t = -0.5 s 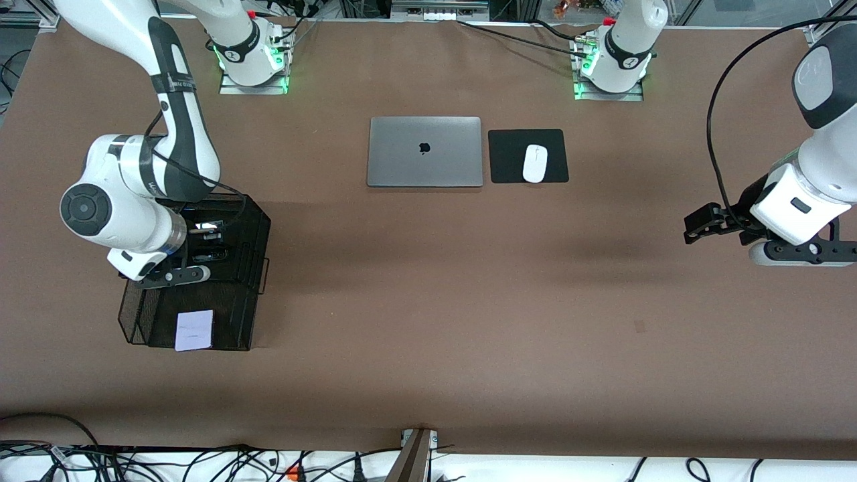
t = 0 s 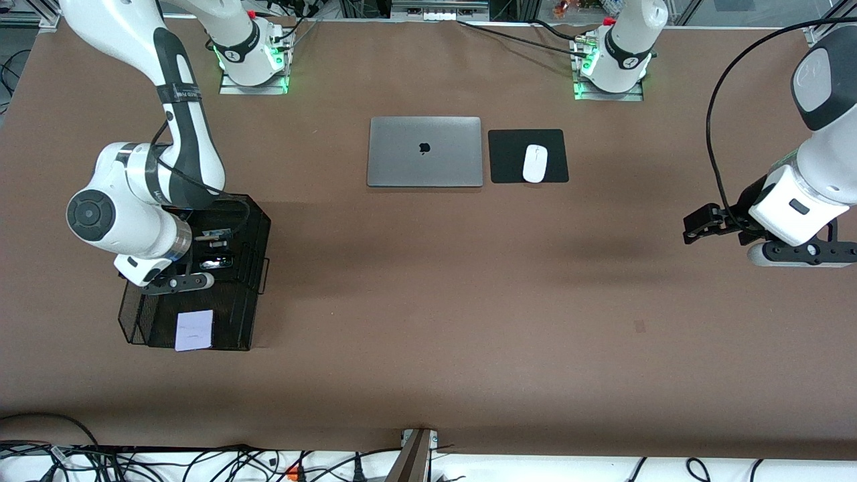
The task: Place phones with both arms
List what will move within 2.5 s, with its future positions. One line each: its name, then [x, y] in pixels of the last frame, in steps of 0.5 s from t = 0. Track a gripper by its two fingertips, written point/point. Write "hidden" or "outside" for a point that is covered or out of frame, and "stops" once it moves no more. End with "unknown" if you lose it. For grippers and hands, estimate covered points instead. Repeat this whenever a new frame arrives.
robot's right gripper: [200, 258]/[232, 254] [196, 262]/[235, 258] [190, 261]/[229, 257] [159, 245]/[201, 240] [98, 200]/[144, 196] [51, 167]/[104, 165]

